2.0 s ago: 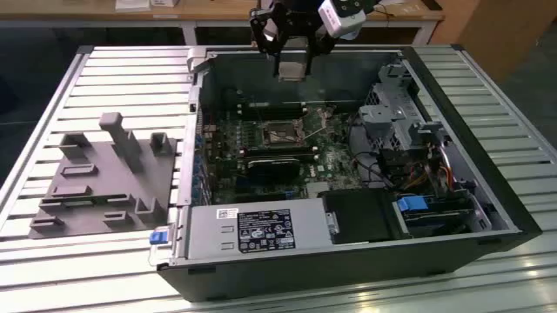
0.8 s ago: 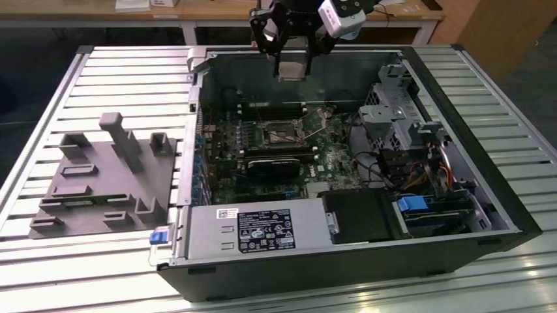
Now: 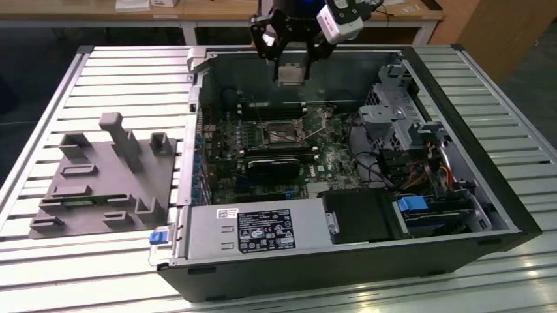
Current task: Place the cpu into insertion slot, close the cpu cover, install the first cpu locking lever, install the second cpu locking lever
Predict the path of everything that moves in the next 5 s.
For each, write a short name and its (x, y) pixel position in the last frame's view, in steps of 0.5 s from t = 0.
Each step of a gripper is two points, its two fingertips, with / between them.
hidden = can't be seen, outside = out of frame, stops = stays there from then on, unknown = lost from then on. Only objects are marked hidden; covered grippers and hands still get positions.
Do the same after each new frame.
silver CPU chip: (291, 76) (290, 79) (290, 83) (290, 86) (289, 88) (289, 90) (289, 91) (289, 94) (289, 95) stops
gripper: (303, 84)/(278, 84) (302, 88)/(277, 88) (301, 91)/(277, 91) (302, 94)/(278, 93) (302, 96)/(278, 94) (302, 99)/(279, 94) (303, 101)/(280, 95) (303, 103)/(281, 96) (303, 105)/(282, 97) (303, 107)/(283, 98) (303, 109)/(284, 99)

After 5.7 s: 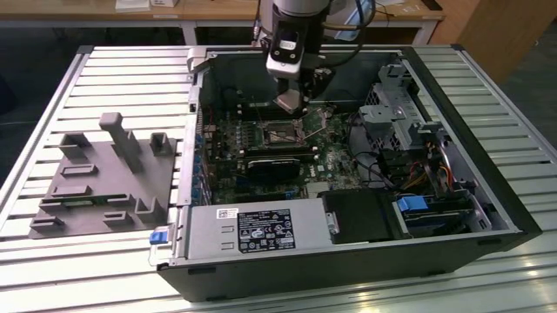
silver CPU chip: (290, 101) (290, 102) (290, 103) (290, 104) (290, 105) (290, 106) (290, 107) (289, 109) stops
gripper: (302, 112)/(285, 100) (302, 114)/(286, 101) (301, 116)/(288, 102) (301, 117)/(289, 103) (300, 119)/(290, 104) (300, 120)/(291, 105) (298, 122)/(292, 106) (297, 125)/(291, 108) (295, 127)/(290, 111) stops

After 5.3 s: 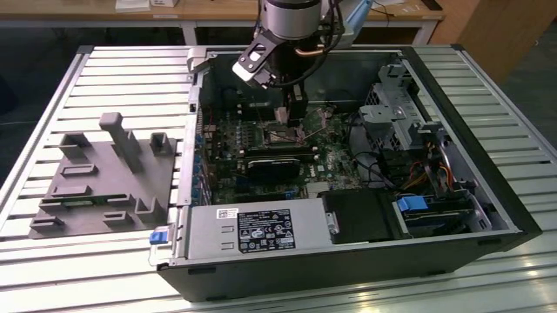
silver CPU chip: (288, 114) (288, 115) (287, 116) (286, 118) (286, 120) (285, 121) (285, 122) (285, 123) stops
gripper: (294, 130)/(290, 114) (293, 131)/(290, 115) (292, 131)/(289, 116) (292, 133)/(289, 117) (291, 135)/(288, 119) (291, 136)/(287, 120) (290, 136)/(287, 121) stops

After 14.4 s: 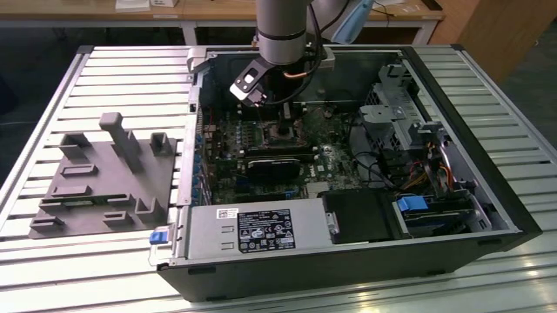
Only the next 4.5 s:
gripper: (285, 137)/(284, 131) (284, 134)/(284, 134) (284, 134)/(284, 134) (284, 134)/(284, 134) (284, 135)/(284, 135) (284, 136)/(284, 136) (284, 136)/(284, 136) (284, 135)/(284, 135) (285, 130)/(285, 130) (285, 125)/(285, 125)

